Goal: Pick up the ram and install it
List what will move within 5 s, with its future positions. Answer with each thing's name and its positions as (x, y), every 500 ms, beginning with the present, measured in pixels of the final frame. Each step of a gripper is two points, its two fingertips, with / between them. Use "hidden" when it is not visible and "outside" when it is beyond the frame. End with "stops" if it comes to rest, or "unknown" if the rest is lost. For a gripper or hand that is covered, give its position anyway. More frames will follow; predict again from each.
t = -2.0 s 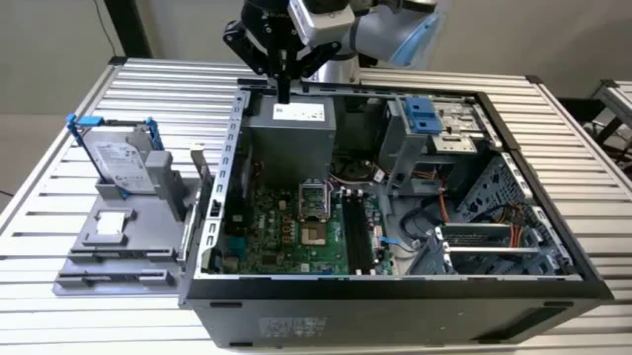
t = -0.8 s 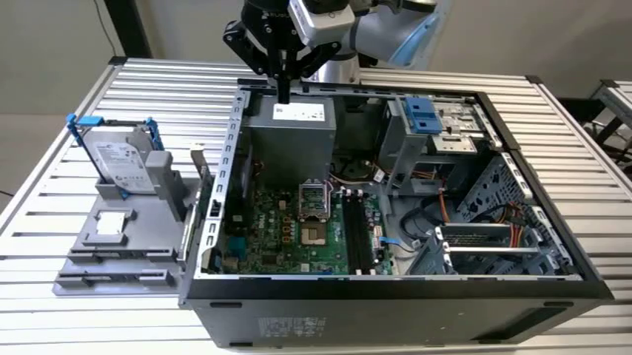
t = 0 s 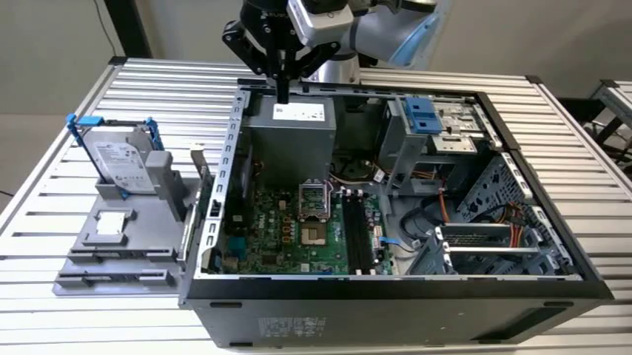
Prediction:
gripper: (285, 99)/(285, 99) (280, 99)/(280, 99) (275, 99)/(275, 99) (270, 99)/(270, 99) (264, 99)/(264, 99) (259, 99)/(259, 99) (253, 98)/(253, 98) (248, 98)/(248, 98) (243, 98)/(243, 98) (237, 98)/(237, 98) (232, 98)/(232, 98)

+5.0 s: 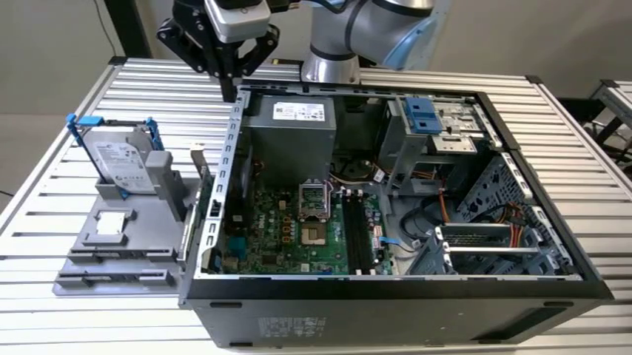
gripper: (232, 98)/(232, 98) (227, 98)/(227, 98) (221, 97)/(221, 97) (216, 97)/(216, 97) (210, 97)/(210, 97) (204, 97)/(204, 97) (197, 97)/(197, 97) (190, 96)/(190, 96) (184, 96)/(184, 96) (177, 96)/(177, 96) (168, 96)/(168, 96)

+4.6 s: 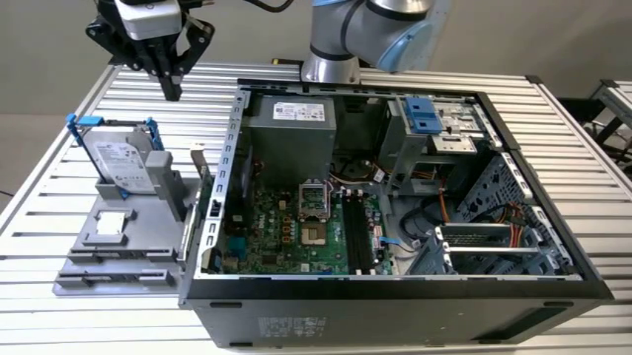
gripper: (175, 96)/(175, 96) (166, 96)/(166, 96) (156, 95)/(156, 95) (148, 95)/(148, 95) (141, 95)/(141, 95) (134, 95)/(134, 95) (128, 95)/(128, 95) (121, 94)/(121, 94) (114, 94)/(114, 94) (107, 94)/(107, 94) (101, 94)/(101, 94)

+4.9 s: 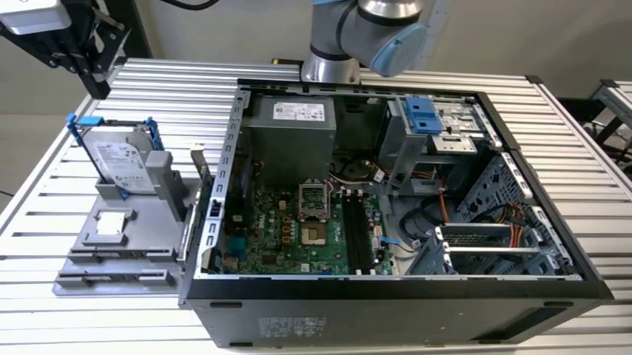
gripper: (102, 94)/(102, 94) (96, 93)/(96, 93) (90, 93)/(90, 93) (84, 93)/(84, 93) (80, 93)/(80, 93) (78, 95)/(78, 95) (73, 104)/(73, 104) (65, 115)/(65, 115) (60, 123)/(60, 123) (53, 133)/(53, 133) (46, 143)/(46, 143)

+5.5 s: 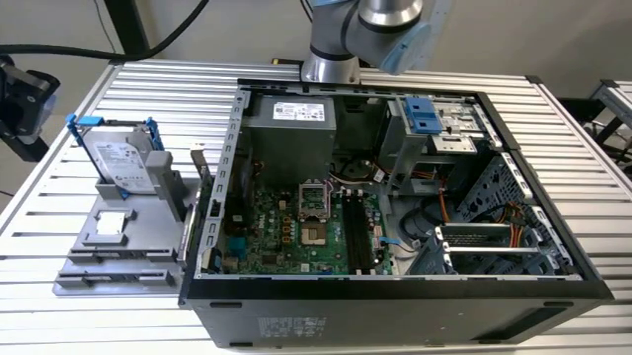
gripper: (39, 153)/(39, 153) (32, 164)/(32, 164) (29, 172)/(29, 172) (30, 174)/(30, 174) (32, 175)/(32, 175) (33, 177)/(33, 177) (32, 184)/(32, 184) (32, 192)/(32, 192) stops

